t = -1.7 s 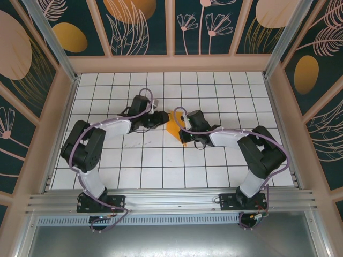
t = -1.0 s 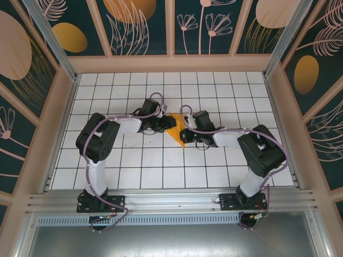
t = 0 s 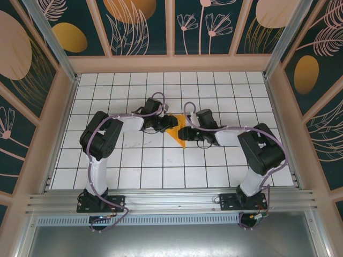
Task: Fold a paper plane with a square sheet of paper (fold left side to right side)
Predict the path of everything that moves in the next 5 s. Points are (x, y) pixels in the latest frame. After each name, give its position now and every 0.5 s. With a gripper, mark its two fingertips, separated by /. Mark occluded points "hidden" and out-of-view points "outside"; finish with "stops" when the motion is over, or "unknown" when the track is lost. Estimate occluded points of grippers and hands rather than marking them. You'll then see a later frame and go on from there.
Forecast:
robot's left gripper: (172, 128)/(178, 125) (172, 128)/(178, 125) (172, 128)/(178, 125) (172, 128)/(178, 125) (172, 128)/(178, 125) (172, 128)/(178, 125) (172, 122)/(177, 120) (179, 120)/(182, 118) (178, 123)/(181, 122) stops
robot's right gripper: (178, 135)/(183, 135) (181, 127)/(185, 128) (179, 128)/(182, 129) (179, 129)/(179, 129) (183, 130)/(183, 130) (184, 130)/(184, 130) (184, 130)/(184, 130) (183, 130)/(183, 130) (183, 130)/(184, 130) (184, 124)/(188, 125) (176, 134)/(179, 135)

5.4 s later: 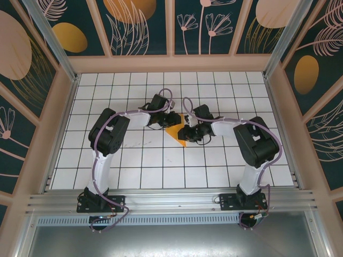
robot's left gripper: (178, 123)/(180, 122) (178, 123)/(180, 122) (178, 123)/(180, 123) (177, 124)/(180, 123) (178, 124)/(180, 123) (178, 124)/(180, 123) (175, 121)/(179, 120) (179, 124)/(181, 123) (179, 129)/(181, 129) (177, 127)/(177, 127) (173, 118)/(173, 117)
robot's right gripper: (178, 138)/(181, 139) (179, 141)/(182, 141) (183, 143)/(184, 143) (184, 145)/(185, 145) (189, 149)/(190, 149) (181, 137)/(181, 137) (183, 140)/(183, 140) stops

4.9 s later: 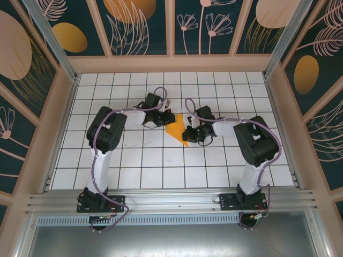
orange folded paper: (175, 127) (175, 129) (175, 130) (175, 130) (176, 129) (175, 108) (174, 85) (176, 89) (181, 88) (185, 99) (184, 117)
robot's left gripper: (175, 121)/(175, 121) (171, 114)/(172, 114) (154, 100)/(159, 98) (167, 123)/(172, 120) (175, 120)/(177, 118) (173, 96)/(173, 96) (172, 71)/(172, 71) (173, 77)/(173, 77) (167, 81)/(171, 80) (132, 89)/(144, 87) (122, 92)/(136, 89)
robot's right gripper: (183, 140)/(184, 140) (184, 140)/(184, 140) (179, 141)/(182, 142) (183, 122)/(191, 124) (193, 121)/(203, 125) (198, 114)/(206, 118) (184, 104)/(186, 102) (179, 94)/(180, 93) (184, 94)/(184, 94) (184, 103)/(184, 103) (184, 124)/(185, 123)

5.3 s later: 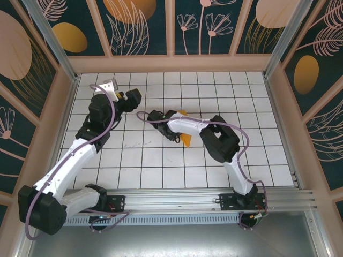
orange folded paper: (184, 127) (183, 128) (183, 128) (183, 128) (180, 131) (180, 133) (180, 134) (180, 135) stops
robot's left gripper: (123, 93)/(137, 90) (146, 107)/(156, 104) (170, 119)/(179, 115) (177, 117)/(178, 117) (172, 121)/(172, 121) (173, 121)/(173, 121) (170, 123)/(173, 122) (160, 109)/(168, 111) (164, 123)/(170, 123) (179, 133)/(187, 139) (183, 138)/(193, 145)
robot's right gripper: (177, 133)/(183, 127) (181, 120)/(195, 117) (198, 109)/(212, 114) (198, 109)/(211, 112) (187, 116)/(194, 118) (182, 118)/(186, 120) (184, 121)/(185, 121) (184, 122)/(185, 122) stops

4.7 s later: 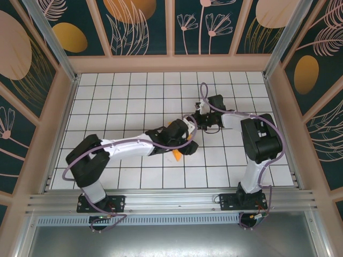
orange folded paper: (179, 137) (178, 136) (177, 136) (178, 134) (178, 129) (174, 128) (172, 128) (172, 129) stops
robot's left gripper: (185, 138)/(195, 145) (180, 139)/(190, 146) (179, 140)/(183, 143) (180, 142)/(181, 142) (181, 133)/(182, 133) (176, 134)/(176, 134) (172, 132)/(172, 132) (169, 133)/(169, 133) stops
robot's right gripper: (184, 124)/(185, 124) (183, 123)/(183, 123) (184, 123)/(184, 123) (184, 114)/(190, 118) (196, 111)/(206, 116) (196, 115)/(205, 120) (184, 121)/(192, 125) (174, 121)/(181, 124) (173, 122)/(180, 125) (175, 124)/(182, 126) (176, 121)/(184, 124)

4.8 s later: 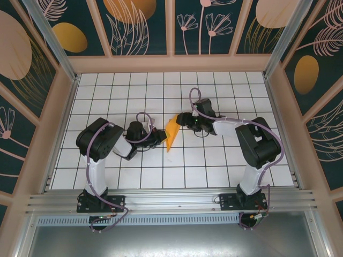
robot's right gripper: (177, 121)/(185, 124) (173, 119)/(181, 123) (171, 121)/(180, 125) (173, 124)/(181, 127) (174, 124)/(181, 127) (174, 124)/(181, 127) (174, 118)/(183, 122) (172, 116)/(181, 121) (177, 118)/(181, 120) (174, 120)/(176, 121) (174, 121)/(177, 122)

